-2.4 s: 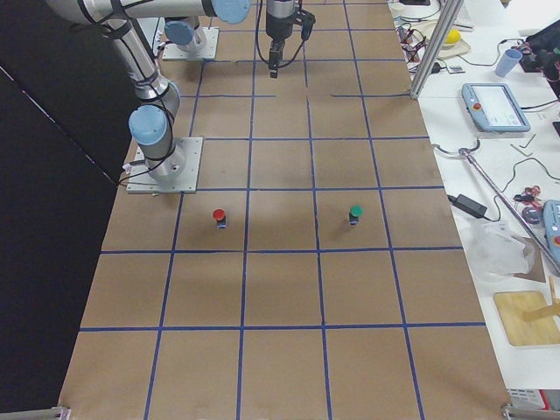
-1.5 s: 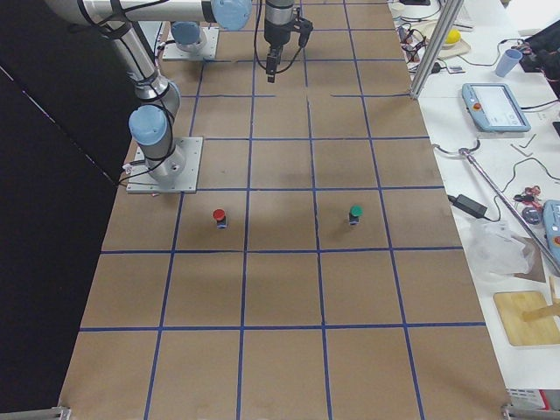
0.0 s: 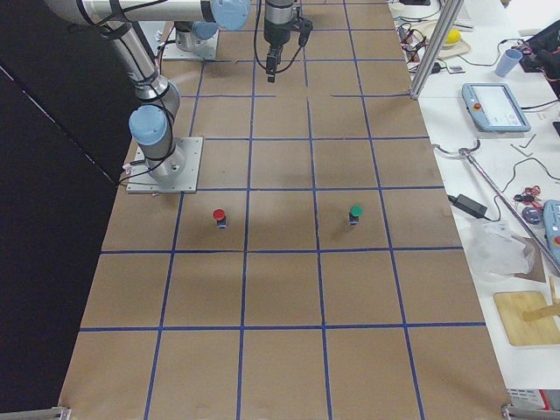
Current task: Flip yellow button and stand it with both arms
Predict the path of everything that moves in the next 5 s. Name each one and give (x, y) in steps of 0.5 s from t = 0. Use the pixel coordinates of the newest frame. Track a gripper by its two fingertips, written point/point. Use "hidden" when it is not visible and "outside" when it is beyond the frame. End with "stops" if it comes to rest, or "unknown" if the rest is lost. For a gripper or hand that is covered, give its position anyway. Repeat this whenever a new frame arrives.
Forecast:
robot's left gripper: outside/(297, 6) (292, 2)/(296, 10) (291, 5)/(295, 13) (290, 9)/(293, 15) (292, 9)/(293, 12) (295, 10)/(296, 12) outside outside outside outside outside
robot's right gripper: (277, 65)/(271, 82) (277, 65)/(271, 82) (280, 64)/(273, 81) (284, 62)/(277, 79) (281, 61)/(274, 78) (271, 49)/(262, 67) (276, 28)/(259, 46) (288, 1)/(268, 20) outside/(283, 2) outside outside

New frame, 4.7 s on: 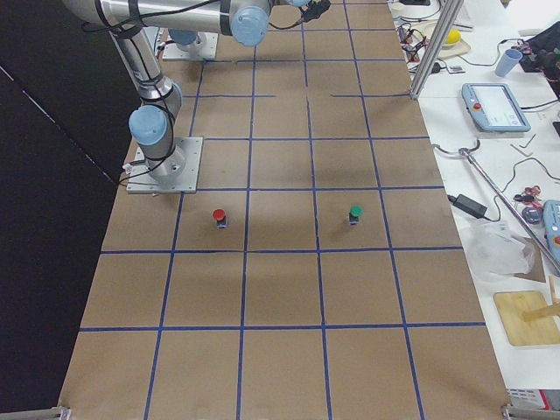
yellow push button: hidden hidden hidden hidden hidden hidden hidden hidden (311, 94) (306, 136) (301, 175)
robot's left gripper: outside outside outside outside outside outside outside (312, 1)/outside outside/(319, 1) outside outside
robot's right gripper: outside outside outside outside outside outside outside (334, 35)/(324, 43) (317, 87)/(310, 96) (310, 133)/(303, 139) (307, 176)/(299, 181)

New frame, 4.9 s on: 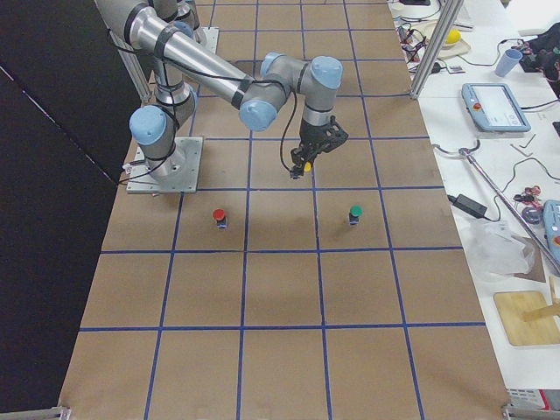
yellow push button: (302, 171) (299, 187) (296, 204) (293, 210) (291, 212) (290, 215) stops
robot's right gripper: (308, 166)/(300, 171) (305, 195)/(296, 200) (301, 203)/(292, 208) (297, 210)/(288, 214) (296, 211)/(287, 215) (296, 211)/(286, 216) (297, 210)/(284, 216) (300, 195)/(282, 207) (308, 152)/(293, 167) (303, 81)/(295, 97) (286, 65)/(282, 81)

